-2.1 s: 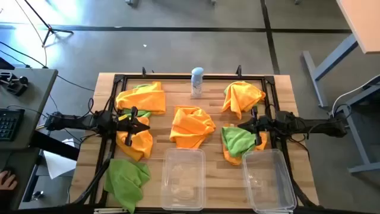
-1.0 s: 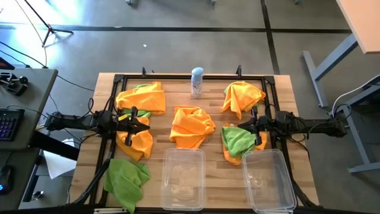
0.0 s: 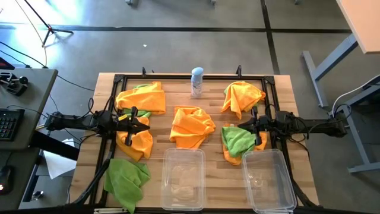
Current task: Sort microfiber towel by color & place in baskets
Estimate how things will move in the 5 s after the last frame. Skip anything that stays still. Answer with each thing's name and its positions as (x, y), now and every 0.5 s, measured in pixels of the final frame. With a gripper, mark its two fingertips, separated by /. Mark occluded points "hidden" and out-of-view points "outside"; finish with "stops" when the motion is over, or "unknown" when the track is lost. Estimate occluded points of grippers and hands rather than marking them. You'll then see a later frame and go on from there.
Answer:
robot's right gripper: (238, 126)/(238, 126) (238, 126)/(238, 126) (238, 126)/(238, 126) (238, 126)/(238, 126) (238, 126)/(238, 126) (243, 113)/(243, 113) (244, 101)/(244, 101) (243, 118)/(245, 117) (242, 134)/(250, 131) (239, 141)/(248, 139) (241, 139)/(243, 138)

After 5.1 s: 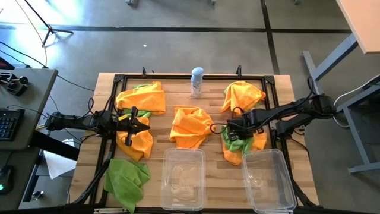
green microfiber towel: (238, 140) (236, 136) (240, 124) (264, 157) (272, 180) (268, 180) (265, 179) stops
robot's right gripper: (241, 138)/(241, 137) (242, 122)/(242, 122) (247, 119)/(247, 119) (273, 154)/(273, 154) (286, 176)/(286, 176) (267, 179)/(267, 179) (263, 177)/(263, 177) (268, 184)/(266, 178) (271, 182)/(269, 172) (263, 173)/(263, 171) (248, 154)/(248, 153)

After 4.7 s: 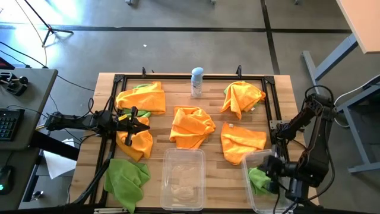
orange microfiber towel: (135, 139) (135, 139) (135, 139) (135, 139) (135, 139) (135, 139) (135, 139) (135, 139) (135, 140) (136, 136) (141, 132)
robot's left gripper: (150, 129)/(150, 129) (150, 129)/(150, 129) (150, 128)/(150, 128) (149, 125)/(149, 125) (153, 122)/(153, 122) (152, 119)/(152, 119) (143, 123)/(144, 124) (141, 126)/(145, 131) (137, 137)/(139, 140) (136, 134)/(136, 134) (132, 124)/(132, 124)
robot's right gripper: (257, 167)/(257, 166) (243, 145)/(243, 145) (234, 126)/(234, 126) (236, 123)/(236, 123) (228, 131)/(228, 131) (219, 134)/(219, 134) (230, 125)/(230, 125) stops

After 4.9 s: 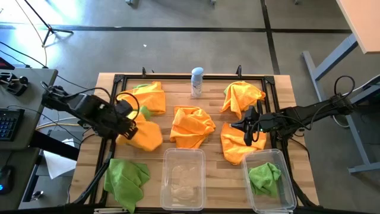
orange microfiber towel: (141, 132) (142, 132) (153, 137) (163, 148) (170, 187) (173, 182) (179, 179) (185, 178) stops
robot's left gripper: (132, 124)/(132, 124) (134, 126)/(134, 126) (142, 122)/(142, 122) (158, 143)/(158, 143) (171, 178)/(171, 178) (187, 168)/(187, 168) (197, 169)/(197, 169) (188, 170)/(188, 170) (181, 175)/(182, 177) (180, 166)/(182, 172) (181, 145)/(182, 150)
robot's right gripper: (231, 125)/(231, 125) (231, 126)/(231, 126) (231, 127)/(231, 127) (232, 129)/(232, 129) (233, 132)/(233, 132) (233, 134)/(233, 134) stops

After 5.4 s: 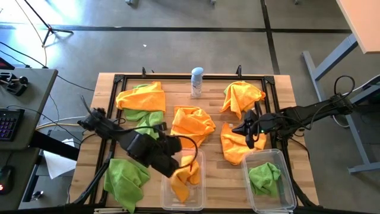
orange microfiber towel: (242, 97) (242, 97) (242, 97) (242, 97) (242, 98) (242, 99) (241, 98) (238, 98) (219, 106) (207, 119) (198, 138)
robot's left gripper: (175, 141)/(175, 142) (154, 131)/(154, 131) (144, 123)/(144, 123) (142, 121)/(142, 121) (142, 121)/(142, 121) (142, 121)/(142, 121) (142, 118)/(142, 118) (142, 112)/(143, 115) (149, 106)/(151, 115) (173, 109)/(175, 119) (172, 111)/(174, 120)
robot's right gripper: (232, 131)/(232, 131) (228, 120)/(228, 120) (226, 106)/(226, 106) (231, 96)/(233, 96) (230, 99)/(236, 98) (233, 104)/(237, 103) (239, 95)/(239, 95) (243, 80)/(243, 80) (221, 90)/(221, 90) (207, 108)/(207, 108) (210, 124)/(210, 124)

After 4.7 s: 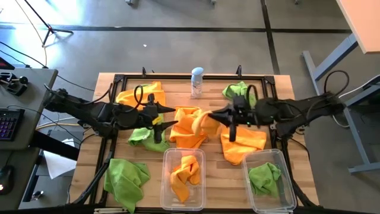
orange microfiber towel: (206, 124) (193, 148) (182, 168) (181, 172) (180, 177) stops
robot's left gripper: (177, 110)/(179, 121) (168, 116)/(169, 122) (153, 124)/(153, 128) (146, 129)/(146, 133) (145, 133)/(145, 136) (145, 132)/(144, 136) (144, 132)/(143, 135) (144, 131)/(143, 135) (147, 133)/(147, 137) (156, 127)/(157, 131) (154, 107)/(157, 109)
robot's right gripper: (209, 115)/(209, 115) (204, 133)/(204, 133) (194, 157)/(194, 157) (183, 162)/(183, 162) (183, 170)/(183, 170) (183, 175)/(183, 175) (181, 177)/(183, 171) (180, 167)/(182, 161) (204, 151)/(204, 150) (225, 139)/(225, 139) (233, 120)/(233, 120)

